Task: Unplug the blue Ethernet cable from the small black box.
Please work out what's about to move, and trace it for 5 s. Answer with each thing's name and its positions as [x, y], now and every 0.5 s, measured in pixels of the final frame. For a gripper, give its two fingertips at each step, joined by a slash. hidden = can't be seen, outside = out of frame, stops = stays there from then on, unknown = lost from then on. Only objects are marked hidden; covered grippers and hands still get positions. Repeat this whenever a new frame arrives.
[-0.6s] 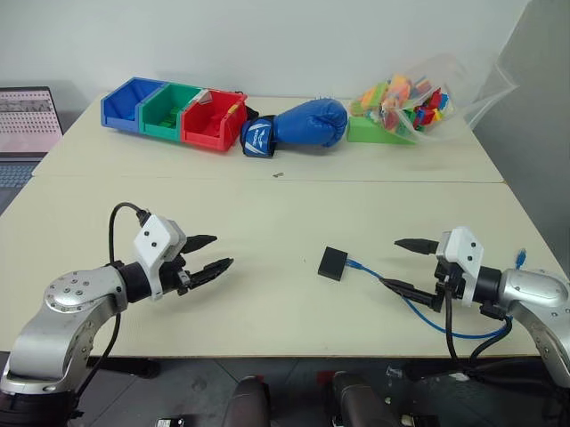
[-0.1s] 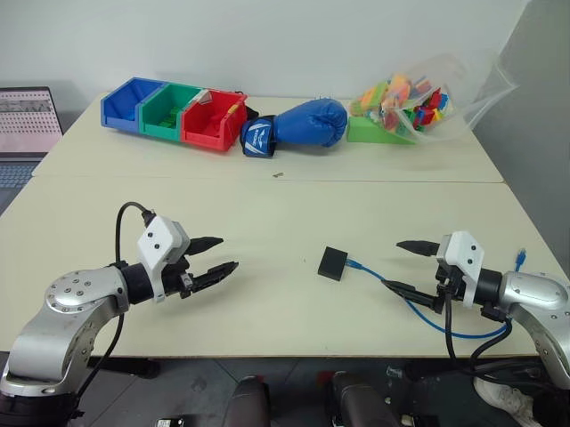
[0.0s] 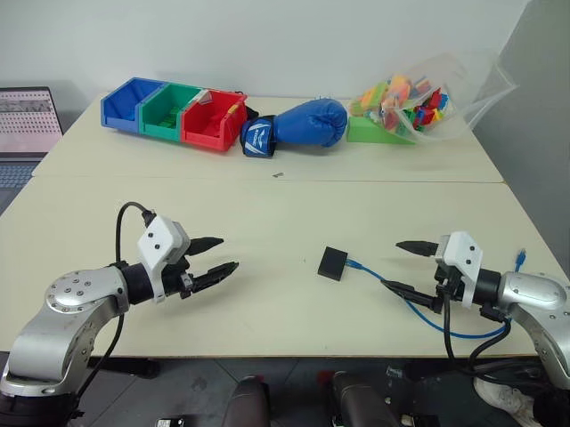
small black box: [332, 263] [332, 263] [332, 263] [318, 255] [290, 244] [282, 252] [282, 262] [282, 272] [281, 275] [280, 274] [284, 271]
blue Ethernet cable: [448, 332] [448, 332] [448, 332] [438, 313] [418, 282] [412, 280] [413, 285] [413, 289] stops
left gripper: [224, 240]/[239, 263] [247, 254]/[257, 282] [270, 267]/[274, 301] [269, 256]/[276, 281] [278, 248]/[285, 259] [285, 252]/[290, 257] [285, 261]/[289, 266] [286, 270]/[288, 276] [285, 273]/[286, 279] [283, 272]/[285, 277] [287, 269]/[289, 274]
right gripper: [395, 245]/[380, 281] [376, 250]/[363, 277] [356, 255]/[346, 272] [337, 247]/[336, 254] [309, 228]/[310, 236] [302, 232]/[303, 243] [305, 239]/[303, 256] [307, 246]/[304, 270] [305, 252]/[301, 276] [303, 254]/[299, 275] [305, 250]/[302, 267]

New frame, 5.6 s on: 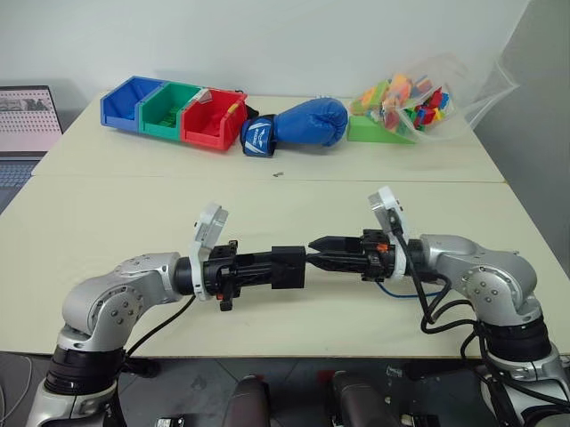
small black box: [289, 268] [290, 269] [288, 273] [286, 278] [283, 283] [284, 284] [284, 285] [277, 284] [262, 280] [248, 238] [225, 186]
blue Ethernet cable: [408, 296] [411, 298] [412, 300] [412, 301] [411, 302] [411, 303] [411, 303] [414, 310] [418, 312] [414, 289] [417, 285]
left gripper: [291, 265]/[293, 270] [293, 267]/[295, 272] [291, 271]/[293, 276] [289, 275]/[291, 281] [287, 280]/[289, 286] [287, 281]/[289, 288] [288, 282]/[289, 288] [281, 281]/[283, 288] [265, 276]/[268, 282] [250, 235]/[253, 239] [225, 185]/[228, 185]
right gripper: [308, 245]/[305, 258] [322, 241]/[319, 253] [337, 237]/[334, 248] [336, 243]/[333, 254] [313, 262]/[312, 277] [308, 267]/[304, 279] [305, 271]/[302, 280] [313, 272]/[311, 279] [332, 252]/[331, 257] [335, 203]/[324, 216] [331, 190]/[311, 219]

